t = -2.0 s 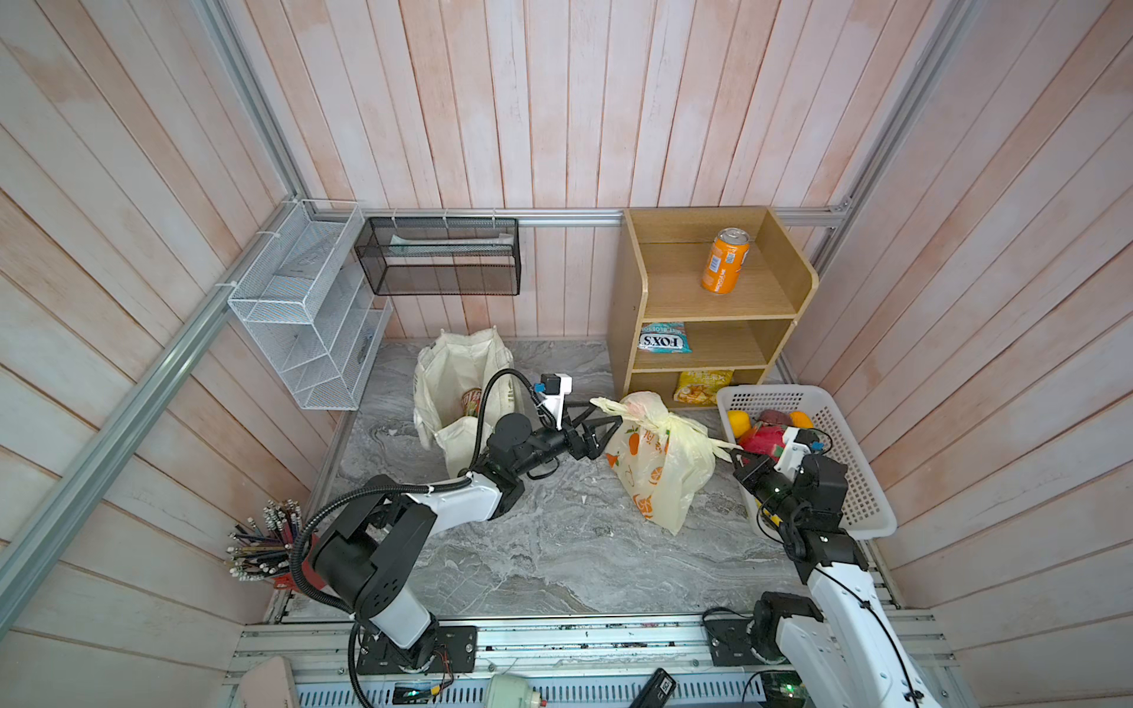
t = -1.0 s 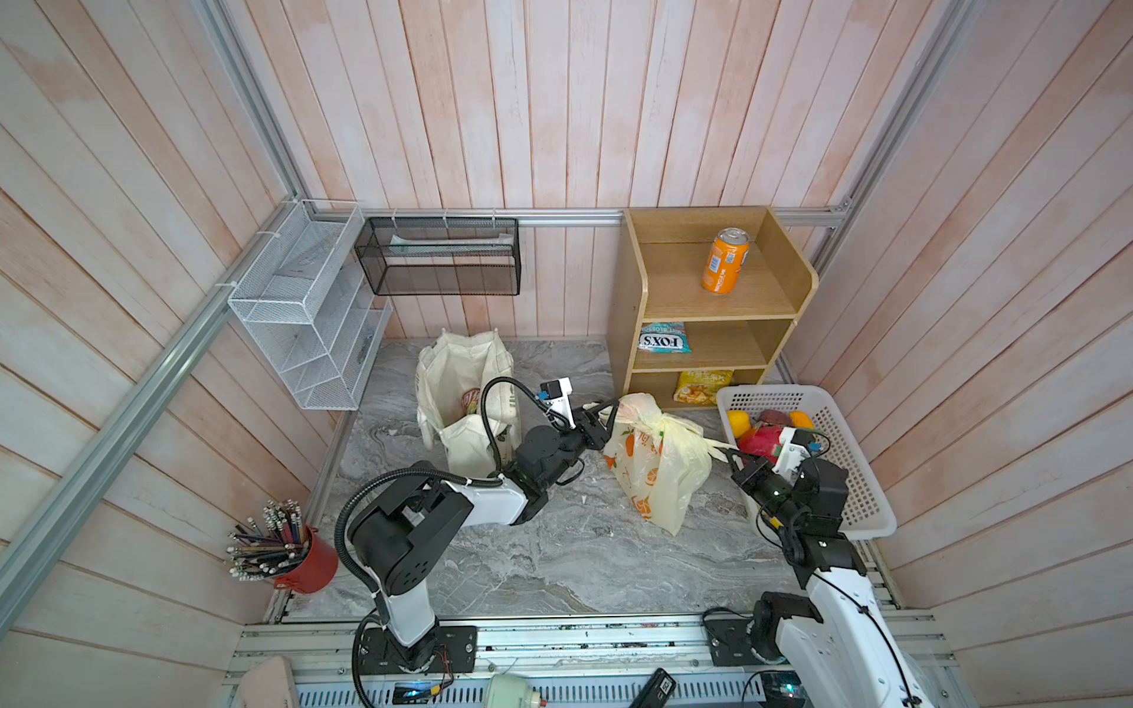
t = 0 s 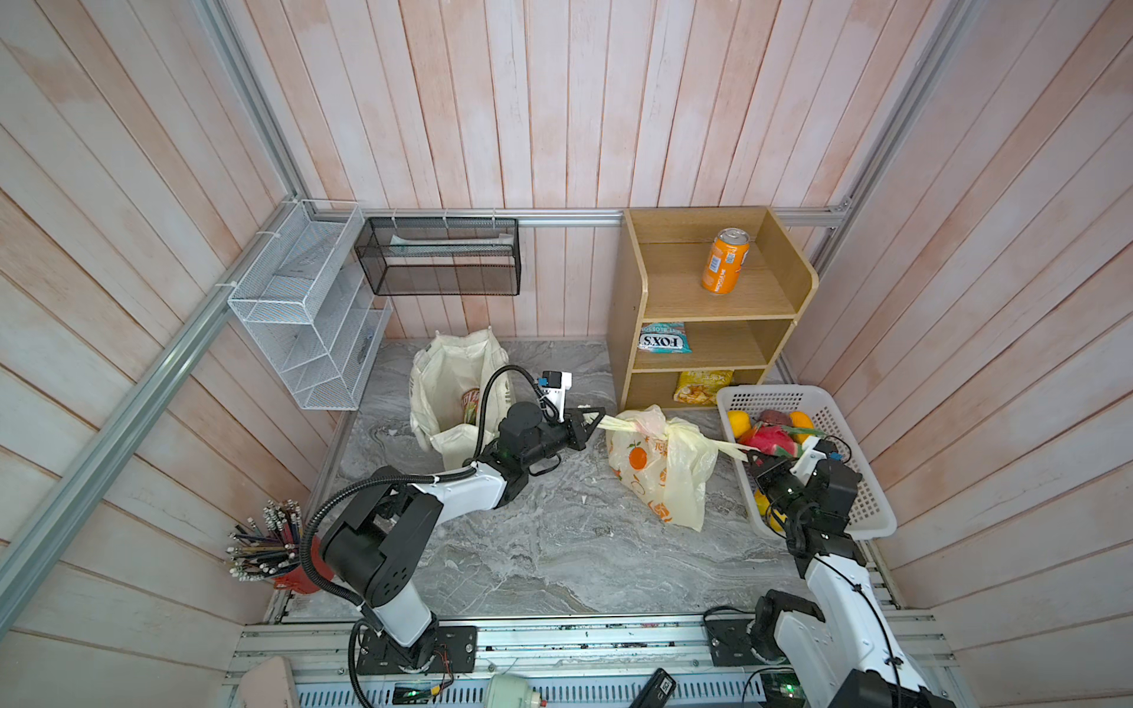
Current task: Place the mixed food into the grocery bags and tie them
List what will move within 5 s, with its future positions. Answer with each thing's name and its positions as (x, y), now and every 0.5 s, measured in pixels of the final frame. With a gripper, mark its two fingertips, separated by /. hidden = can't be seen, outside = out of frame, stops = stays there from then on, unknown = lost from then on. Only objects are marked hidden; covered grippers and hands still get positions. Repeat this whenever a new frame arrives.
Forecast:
yellow plastic bag with orange print: (666, 464) (666, 464) (661, 452) (652, 457) (648, 457) (650, 453) (648, 453) (648, 453) (647, 450) (642, 435) (637, 423)
robot's left gripper: (602, 410)/(602, 410) (604, 411)/(604, 411) (640, 392)/(640, 392) (646, 407)/(646, 407) (613, 391)/(641, 404) (591, 365)/(624, 381) (544, 339)/(580, 349) (518, 347)/(554, 351) (514, 349)/(550, 352) (501, 341)/(544, 344) (487, 360)/(529, 365)
robot's right gripper: (753, 452)/(753, 453) (753, 456)/(754, 457) (699, 401)/(700, 402) (657, 414)/(658, 414) (675, 407)/(692, 410) (688, 386)/(715, 388) (652, 415)/(689, 404) (638, 424)/(672, 406) (636, 432)/(662, 418) (640, 424)/(641, 423) (646, 399)/(648, 398)

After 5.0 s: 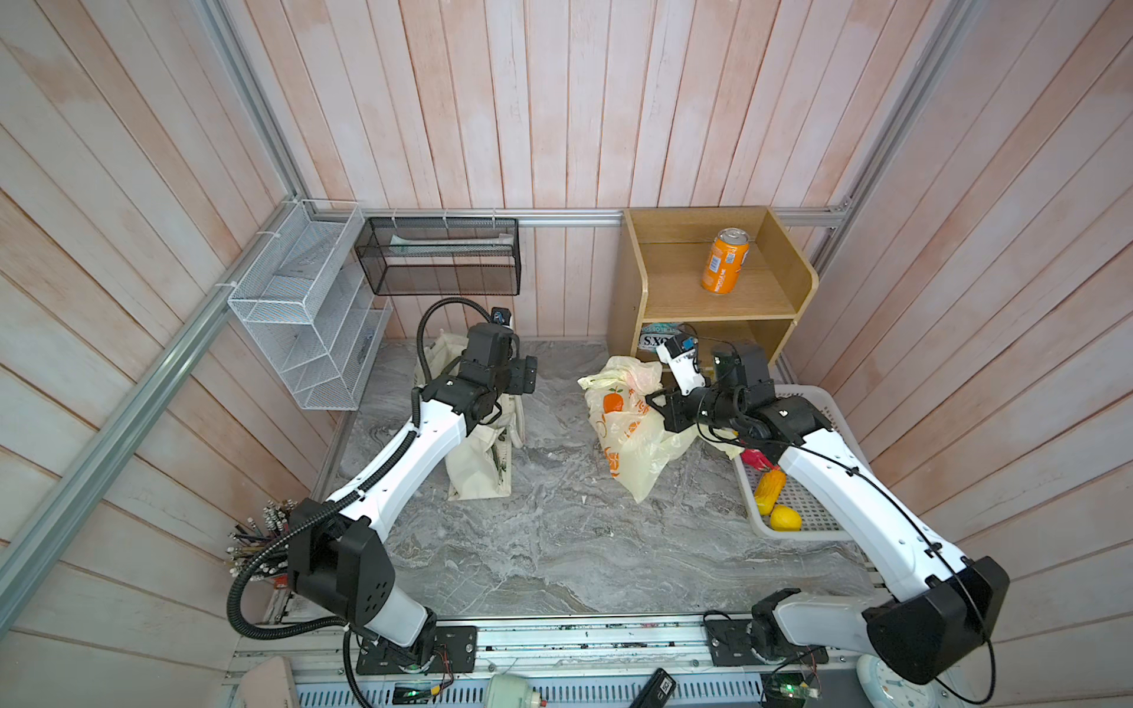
yellow plastic bag with orange print: (637, 423) (641, 428) (650, 419) (665, 411) (681, 402) (664, 372) (619, 370) (587, 387) (564, 405) (559, 424) (561, 432)
cream canvas tote bag: (469, 414) (467, 414) (483, 416) (533, 435) (552, 439) stops
red snack can: hidden hidden (492, 412) hidden (574, 434) (574, 434) (570, 436) (550, 436) hidden hidden hidden
robot's left gripper: (487, 360)/(529, 365) (491, 372)/(529, 383) (522, 377)/(522, 377) (584, 407)/(584, 407) (592, 377)/(619, 383) (503, 363)/(537, 367) (528, 393)/(528, 393) (520, 409)/(520, 409) stops
robot's right gripper: (646, 399)/(648, 398) (651, 404)/(652, 404) (663, 398)/(664, 397) (679, 389)/(680, 388) (696, 386)/(697, 386) (696, 340)/(698, 340) (626, 342)/(627, 341) (596, 357)/(597, 357) (568, 391)/(569, 391) (551, 432)/(552, 432) (548, 461)/(549, 460)

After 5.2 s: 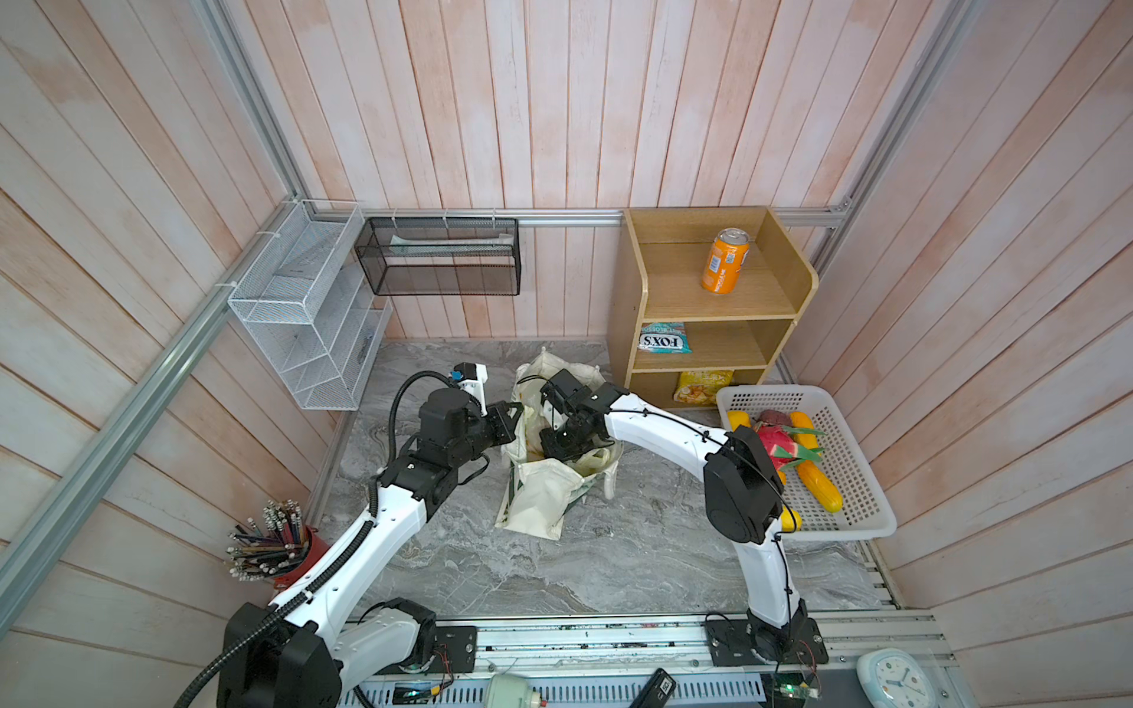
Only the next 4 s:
robot's left gripper: (522, 407)/(522, 407) (519, 409)/(519, 409) (518, 409)/(518, 409) (529, 410)/(529, 410) (541, 409)/(562, 408) (477, 385)/(520, 379) (409, 413)/(456, 403) (407, 429)/(452, 422) (411, 429)/(454, 426)
robot's right gripper: (543, 459)/(552, 457) (529, 408)/(553, 400) (605, 412)/(635, 407) (585, 407)/(586, 407) (567, 402)/(584, 400) (637, 377)/(671, 375) (730, 409)/(778, 423) (743, 422)/(787, 438) (732, 418)/(776, 426)

